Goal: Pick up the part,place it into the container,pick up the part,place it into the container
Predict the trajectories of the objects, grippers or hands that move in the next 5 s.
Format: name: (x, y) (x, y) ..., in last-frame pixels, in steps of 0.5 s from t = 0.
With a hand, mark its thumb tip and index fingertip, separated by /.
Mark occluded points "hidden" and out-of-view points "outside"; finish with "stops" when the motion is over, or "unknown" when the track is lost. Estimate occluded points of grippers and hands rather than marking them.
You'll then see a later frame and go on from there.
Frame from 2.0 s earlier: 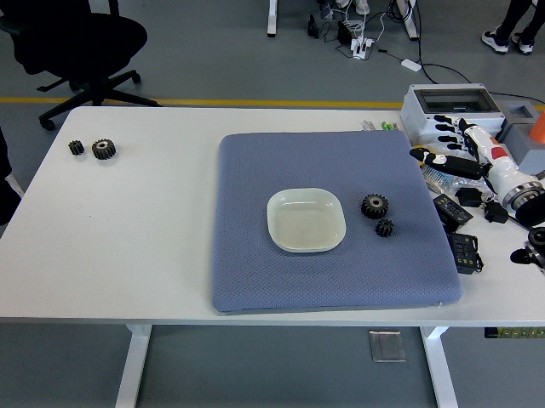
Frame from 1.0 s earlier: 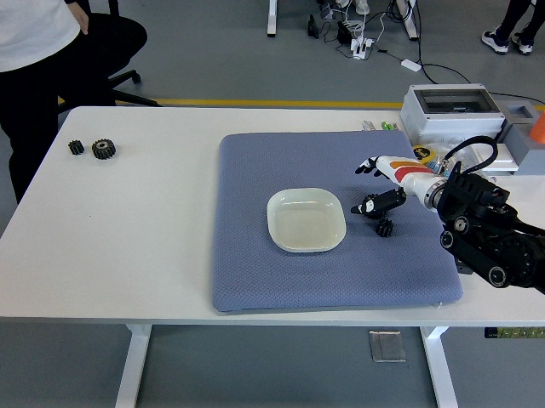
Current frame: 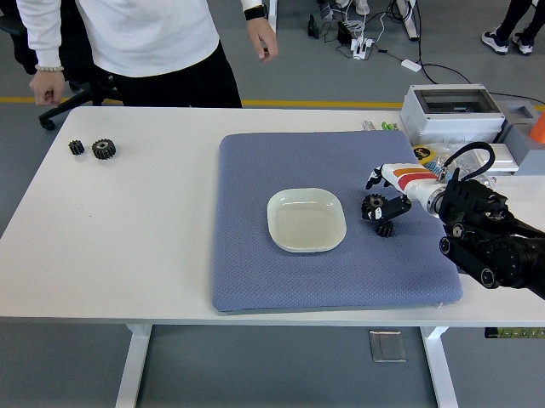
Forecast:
white and black robot hand: (363, 216)/(367, 188) (369, 218)/(374, 194) (363, 218)/(366, 194) (362, 219)/(365, 196) (363, 221)/(365, 190) (364, 222)/(366, 191) (366, 221)/(369, 198) (367, 216)/(371, 198) (368, 214)/(373, 197) (368, 210)/(372, 192) (367, 205)/(372, 189)
human hand with bracelet on the left: (56, 104)/(47, 102) (79, 78)/(71, 72) (111, 63)/(103, 56) (104, 65)/(97, 58) (100, 69)/(93, 62) (99, 71)/(92, 64) (96, 71)/(88, 64) (96, 71)/(88, 65) (98, 72)/(90, 65) (100, 73)/(92, 66) (103, 74)/(96, 68)
human hand with watch on the right: (261, 58)/(265, 61) (302, 105)/(307, 109) (308, 118)/(313, 124) (309, 119)/(313, 125) (333, 118)/(337, 126) (339, 118)/(343, 125) (336, 117)/(341, 124) (335, 117)/(340, 125) (331, 117)/(336, 124) (316, 113)/(321, 120) (310, 110)/(317, 117)

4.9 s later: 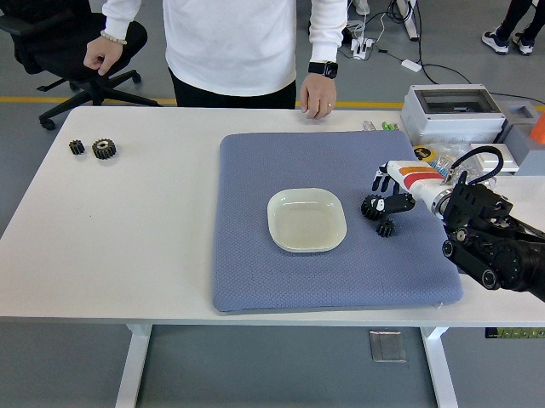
large black gear: (374, 207) (374, 207) (374, 207) (374, 207) (376, 207) (374, 207) (370, 207) (373, 202) (368, 196) (350, 188) (317, 194)
small black gear: (385, 228) (385, 228) (385, 228) (385, 228) (387, 231) (387, 230) (386, 230) (386, 229) (399, 227) stops
white and black robot hand: (369, 204)/(374, 190) (359, 210)/(363, 185) (366, 212)/(369, 178) (369, 218)/(371, 186) (373, 220)/(378, 196) (372, 219)/(381, 197) (369, 219)/(378, 197) (372, 214)/(380, 194) (366, 209)/(375, 187) (349, 201)/(357, 177) (317, 208)/(324, 182)
human hand with bracelet on the left: (100, 73)/(94, 67) (112, 76)/(104, 71) (142, 71)/(134, 65) (135, 68)/(128, 62) (152, 61)/(146, 54) (203, 20)/(198, 12) (215, 7)/(213, 1) outside outside (235, 17)/(231, 10) (213, 67)/(204, 65)
human hand with watch on the right: (304, 110)/(310, 117) (334, 108)/(343, 115) (352, 123)/(360, 132) (378, 121)/(387, 127) (466, 159)/(473, 168) (464, 208)/(473, 218) (437, 224)/(425, 235) (406, 221)/(393, 237) (408, 219)/(402, 236) (447, 182)/(461, 193) (374, 75)/(380, 80)

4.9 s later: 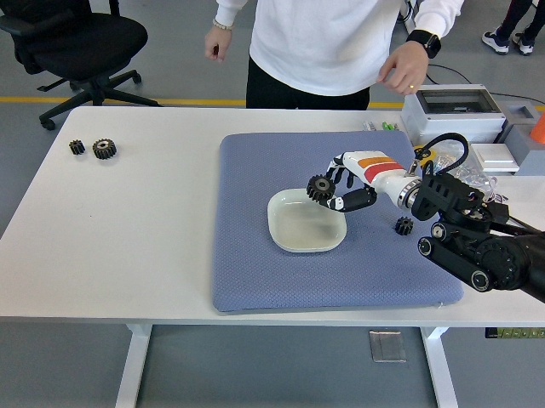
large black gear: (320, 189) (302, 215) (308, 220) (306, 228) stops
white and black robot hand: (320, 202)/(328, 177) (303, 229)/(307, 203) (308, 233)/(314, 209) (300, 237)/(306, 201) (333, 205)/(336, 164) (379, 218)/(385, 182) (394, 231)/(401, 197) (399, 238)/(409, 214) (397, 236)/(408, 216) (395, 234)/(407, 216) (395, 230)/(407, 215)
human hand with bracelet on the left: (221, 61)/(212, 59) (181, 88)/(173, 90) (192, 99)/(186, 102) (186, 95)/(181, 97) (186, 98)/(181, 99) (186, 94)/(181, 96) (186, 94)/(181, 95) (185, 94)/(179, 96) (181, 77)/(174, 78) (179, 63)/(172, 63) (186, 62)/(180, 62)
human hand with watch on the right: (380, 80)/(387, 85) (349, 54)/(352, 60) (346, 52)/(349, 57) (336, 56)/(342, 54) (328, 56)/(334, 54) (330, 58)/(336, 57) (330, 58)/(337, 56) (330, 58)/(337, 56) (311, 88)/(317, 101) (296, 113)/(301, 138) (297, 114)/(301, 140)

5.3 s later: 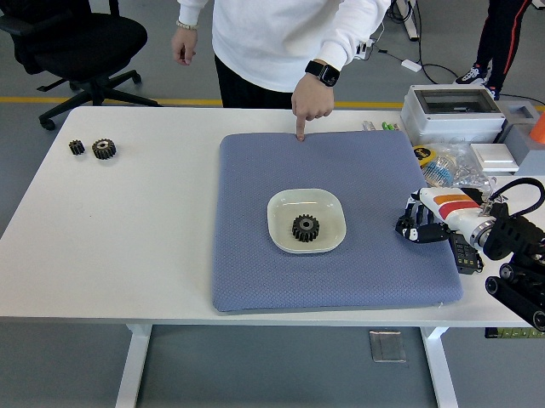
small black gear: (405, 224) (399, 217) (392, 217) (393, 219) (393, 219) (393, 219) (393, 219) (390, 217) (374, 206) (340, 201) (309, 212)
white and black robot hand: (396, 229)/(407, 215) (391, 222)/(401, 207) (375, 212)/(378, 196) (380, 218)/(383, 195) (383, 226)/(387, 197) (384, 228)/(390, 205) (384, 227)/(391, 211) (383, 223)/(390, 208) (367, 213)/(374, 197) (333, 209)/(339, 192) (303, 222)/(307, 203)
human hand with bracelet on the left: (187, 64)/(181, 64) (189, 65)/(182, 65) (191, 59)/(184, 58) (195, 56)/(188, 55) (196, 56)/(189, 55) (196, 55)/(189, 54) (200, 59)/(193, 58) (203, 62)/(197, 62) (200, 62)/(193, 62) (195, 64)/(188, 63) (192, 64)/(185, 64)
human hand with watch on the right: (295, 114)/(301, 140) (294, 118)/(300, 142) (266, 121)/(265, 143) (256, 111)/(259, 136) (256, 109)/(258, 135) (256, 112)/(258, 137) (281, 111)/(279, 125) (306, 114)/(305, 118) (303, 123)/(308, 126) (294, 118)/(298, 123) (277, 115)/(281, 121)

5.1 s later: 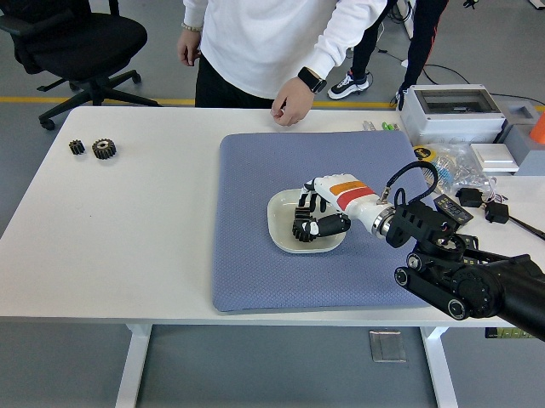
white and black robot hand: (297, 224)/(301, 206) (301, 229)/(307, 212) (301, 232)/(306, 213) (298, 236)/(296, 198) (301, 207)/(298, 161) (335, 152)/(339, 108) (405, 125)/(398, 105) (470, 125)/(441, 130) (478, 125)/(447, 131) (486, 123)/(453, 129) (490, 125)/(455, 130)
human hand with bracelet on the left: (192, 65)/(185, 64) outside (8, 46)/(12, 48) outside outside outside outside outside outside outside outside
human hand with watch on the right: (274, 114)/(278, 121) (232, 99)/(240, 104) (172, 71)/(181, 75) outside outside outside outside outside outside outside outside

